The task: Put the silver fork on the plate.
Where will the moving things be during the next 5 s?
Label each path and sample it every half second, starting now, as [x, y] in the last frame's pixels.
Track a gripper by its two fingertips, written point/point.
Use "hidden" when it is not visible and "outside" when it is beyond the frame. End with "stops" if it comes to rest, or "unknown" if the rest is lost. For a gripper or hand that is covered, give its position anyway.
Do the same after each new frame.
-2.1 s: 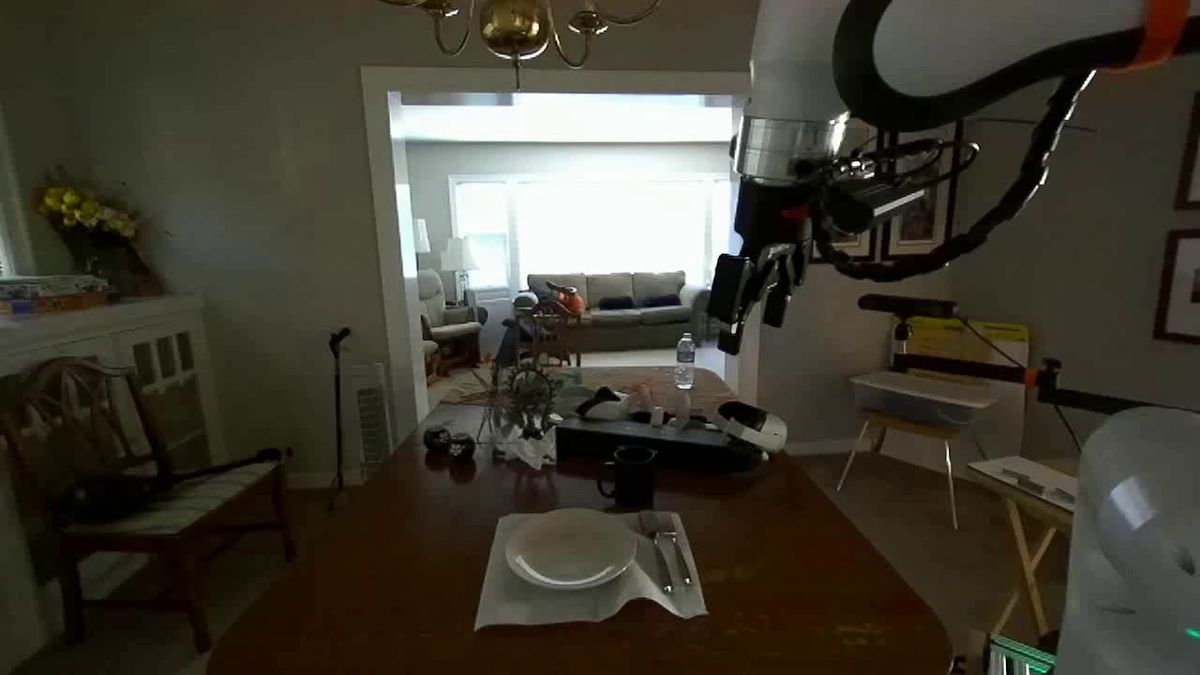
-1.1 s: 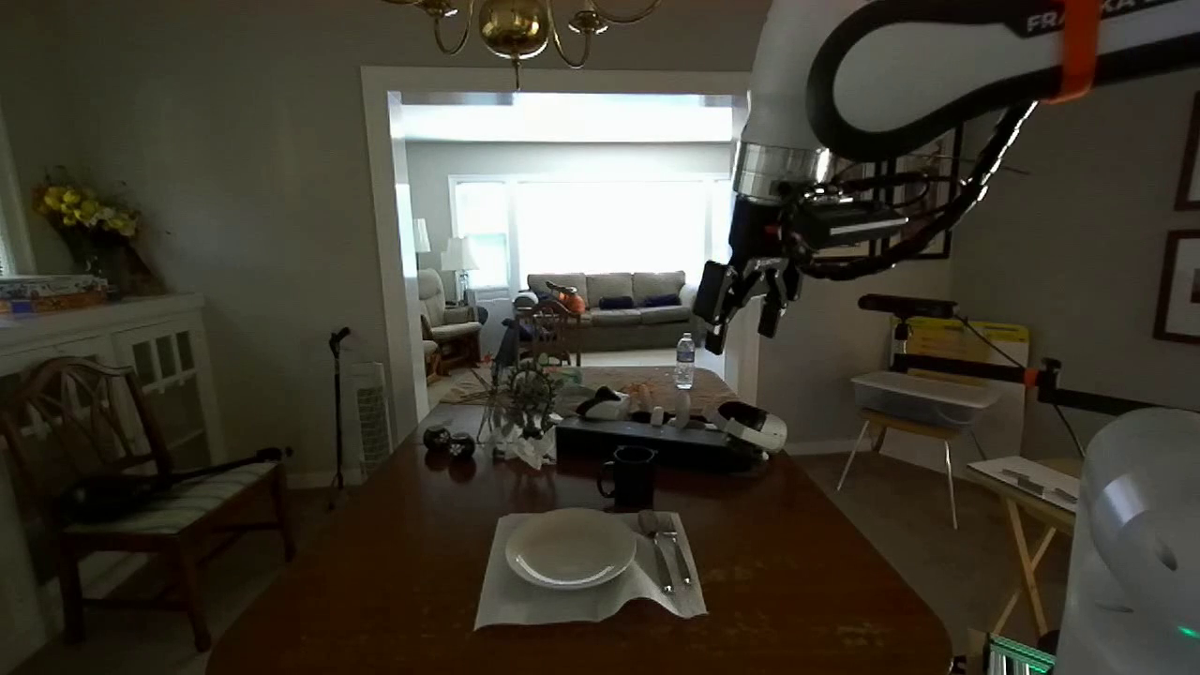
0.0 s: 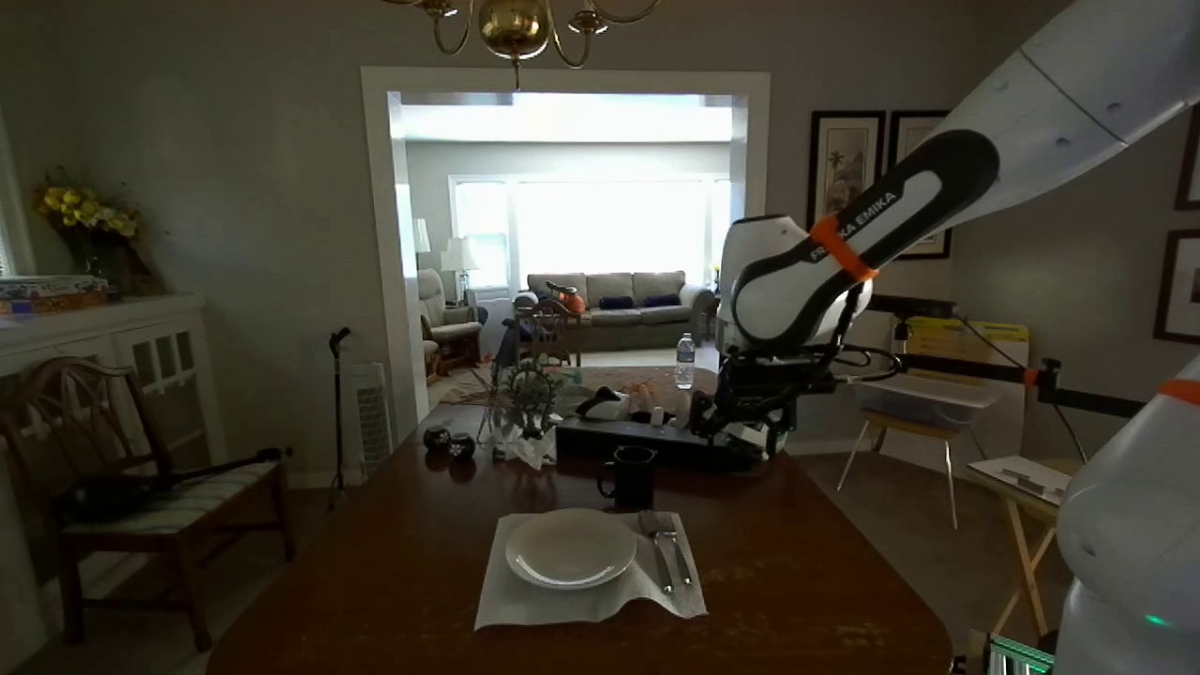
gripper: [768, 455]/[712, 458] [766, 461]/[710, 465] [743, 485]/[691, 484] [720, 510]/[682, 508] [704, 528]/[679, 527] [689, 533]/[663, 531] stops

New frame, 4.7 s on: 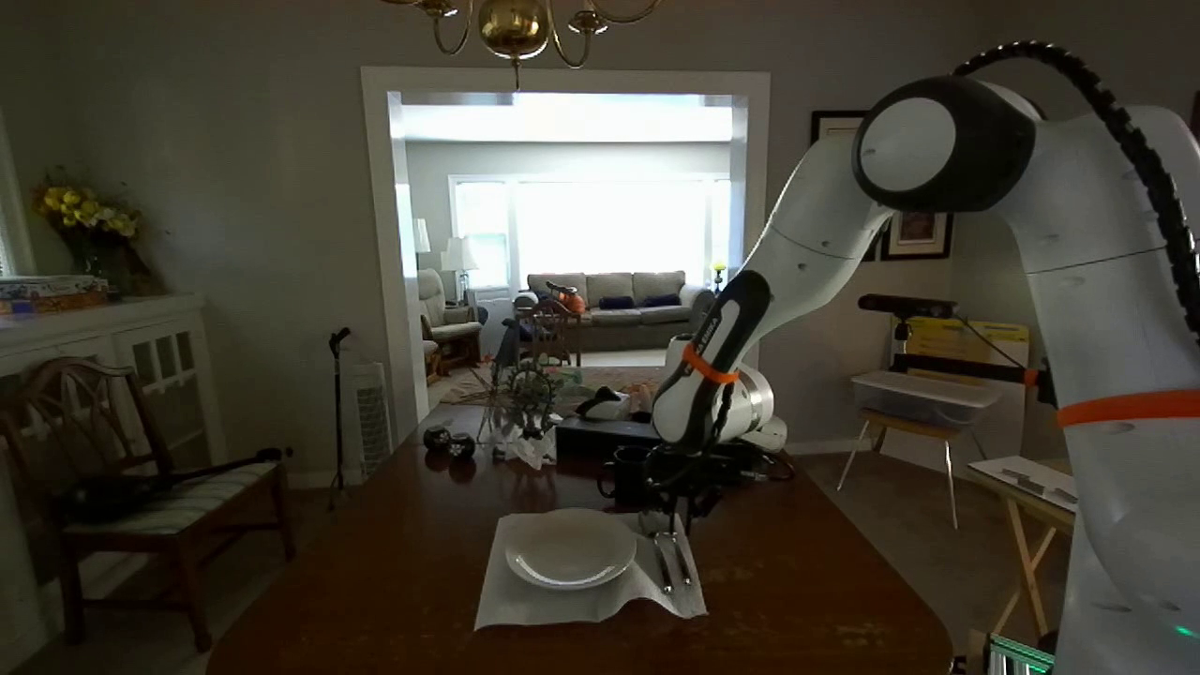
silver fork: [675, 547] [675, 547] [675, 547] [679, 547] [684, 538] [684, 529] [666, 528] [647, 530] [632, 533] stops
gripper: [686, 533]/[672, 531] [689, 541]/[671, 540] [693, 548]/[671, 547] [687, 550]/[681, 550] [689, 543]/[682, 542] [687, 526]/[680, 527] [668, 517]/[662, 519] [644, 528]/[639, 531] [634, 534]/[630, 538] stops

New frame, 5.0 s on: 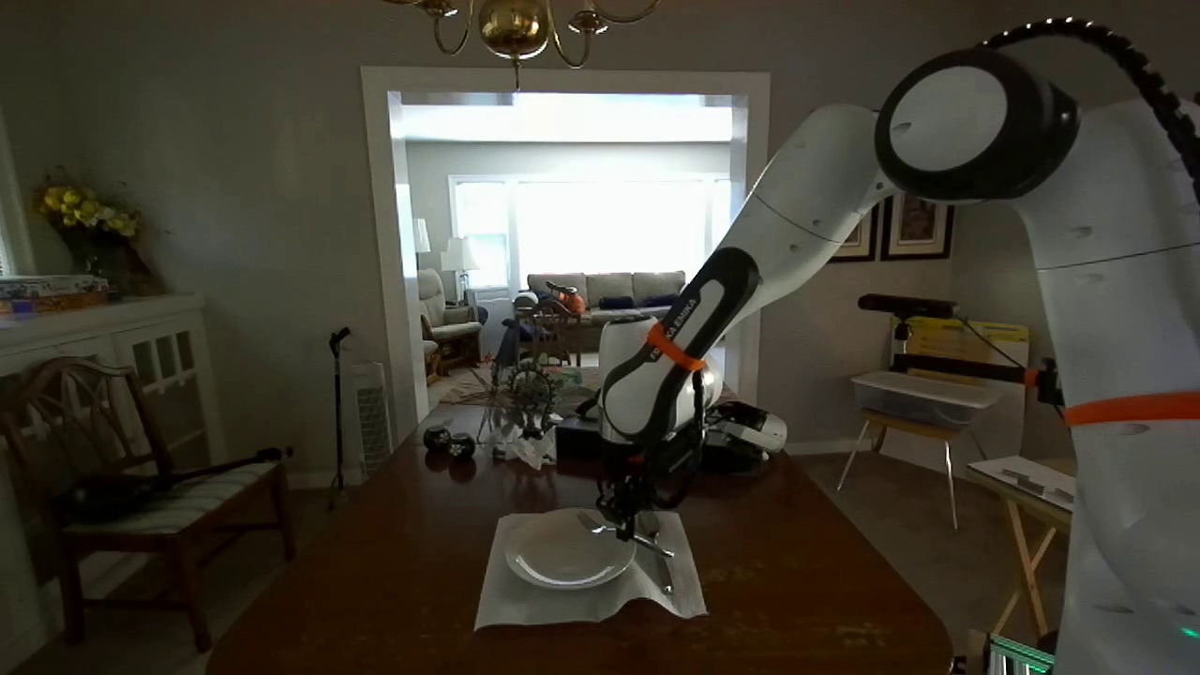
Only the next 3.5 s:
silver fork: [623, 534] [605, 532] [594, 546] stops
gripper: [628, 535]/[624, 538] [608, 532]/[604, 536] [599, 546]/[596, 550] [596, 546]/[592, 551] [601, 524]/[582, 549] [633, 480]/[598, 505] [663, 462]/[617, 478] [642, 466]/[589, 472]

